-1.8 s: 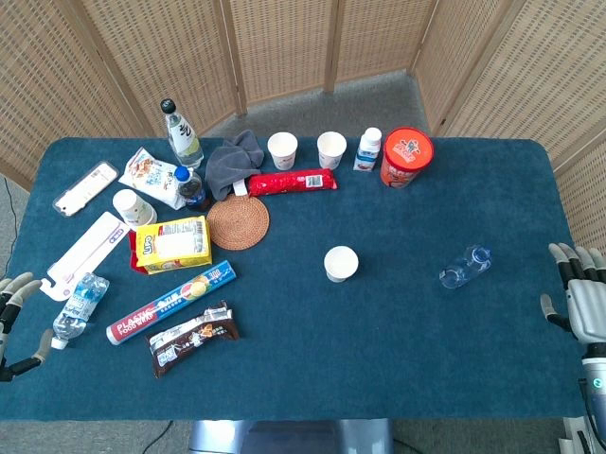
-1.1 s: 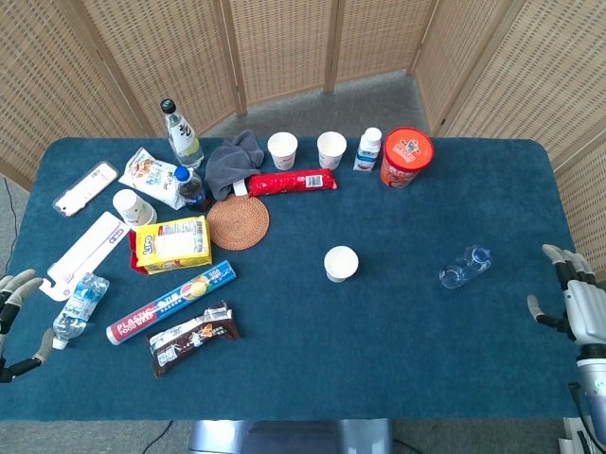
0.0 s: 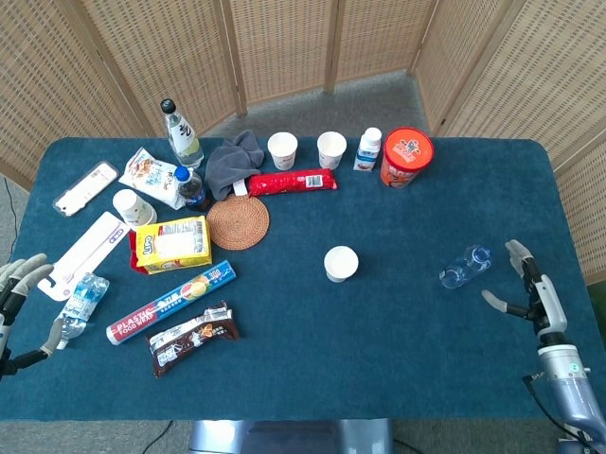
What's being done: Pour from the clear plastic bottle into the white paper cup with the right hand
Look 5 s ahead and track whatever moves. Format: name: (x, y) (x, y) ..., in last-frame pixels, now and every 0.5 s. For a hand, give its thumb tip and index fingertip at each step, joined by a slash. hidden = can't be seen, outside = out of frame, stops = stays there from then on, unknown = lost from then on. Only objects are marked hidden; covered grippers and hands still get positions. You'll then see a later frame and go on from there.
left robot hand: (61, 320)/(52, 268) (61, 318)/(53, 266) (59, 319)/(50, 266) (55, 320)/(47, 267) (53, 321)/(45, 268) (49, 321)/(41, 269) (46, 322)/(36, 270) (44, 321)/(34, 270) (44, 321)/(34, 270) (44, 320)/(33, 268) (45, 316)/(35, 263)
right robot hand: (483, 291)/(507, 244) (478, 290)/(503, 243) (475, 287)/(502, 240) (469, 285)/(496, 239) (460, 284)/(485, 237) (454, 278)/(478, 233) (450, 274)/(468, 235) (451, 273)/(458, 247) (452, 273)/(457, 257) (452, 270)/(457, 261) (447, 268)/(454, 257)

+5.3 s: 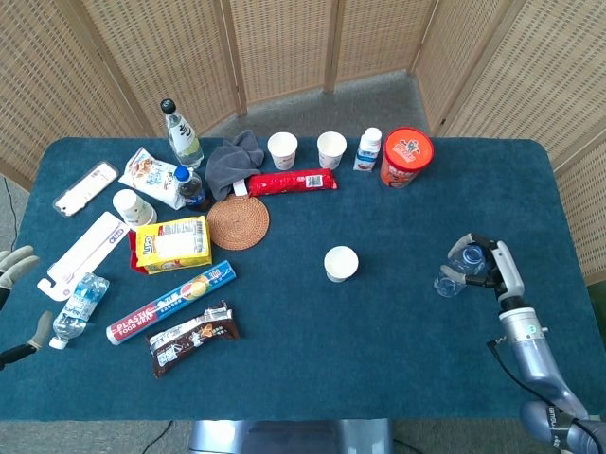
clear plastic bottle: (458, 270) (445, 263) (423, 257) (401, 255) (387, 253) (384, 249) (385, 248) (389, 247) (391, 246) (396, 245) (400, 245)
left robot hand: (48, 312)/(39, 259) (53, 308)/(44, 254) (58, 307)/(49, 254) (59, 308)/(51, 255) (62, 310)/(55, 257) (66, 310)/(58, 257) (67, 309)/(60, 258) (68, 310)/(61, 259) (68, 311)/(61, 261) stops
right robot hand: (441, 268)/(449, 254) (421, 265)/(430, 247) (397, 262)/(405, 239) (373, 268)/(379, 241) (365, 266)/(366, 237) (365, 264)/(364, 235) (365, 263)/(361, 234) (362, 265)/(357, 234) (362, 264)/(356, 233) (365, 262)/(359, 232) (369, 262)/(362, 233)

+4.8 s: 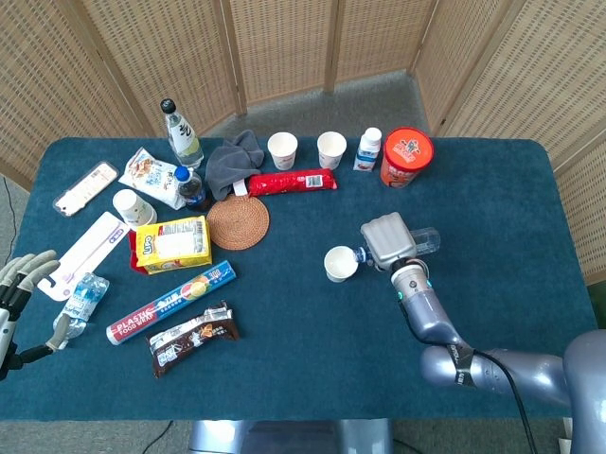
clear plastic bottle: (400, 246) (401, 243) (400, 241) (397, 240) (393, 239) (392, 240) (394, 245) (403, 241) (409, 236) (413, 239) (420, 244)
right robot hand: (368, 263)/(363, 234) (369, 260)/(362, 233) (368, 259)/(360, 233) (366, 257)/(357, 235) (363, 257)/(353, 235) (362, 258)/(352, 235) (363, 261)/(357, 233) (374, 256)/(369, 225) (382, 246)/(387, 216) (384, 241)/(398, 212) (396, 243)/(409, 220)

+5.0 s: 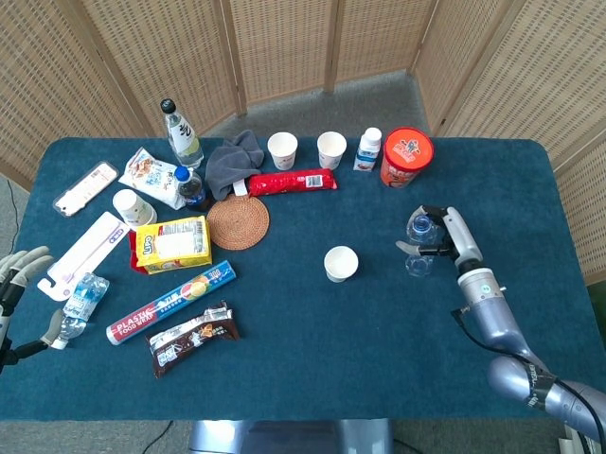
clear plastic bottle: (420, 244) (430, 248) (439, 248) (447, 245) (451, 247) (450, 250) stops
right robot hand: (397, 243)/(410, 220) (408, 246)/(421, 224) (419, 245)/(430, 227) (428, 241)/(435, 229) (434, 242)/(440, 226) (437, 245)/(444, 221) (439, 249)/(449, 214) (442, 250)/(456, 203) (451, 248)/(468, 193) (463, 253)/(482, 190) (468, 260)/(490, 192)

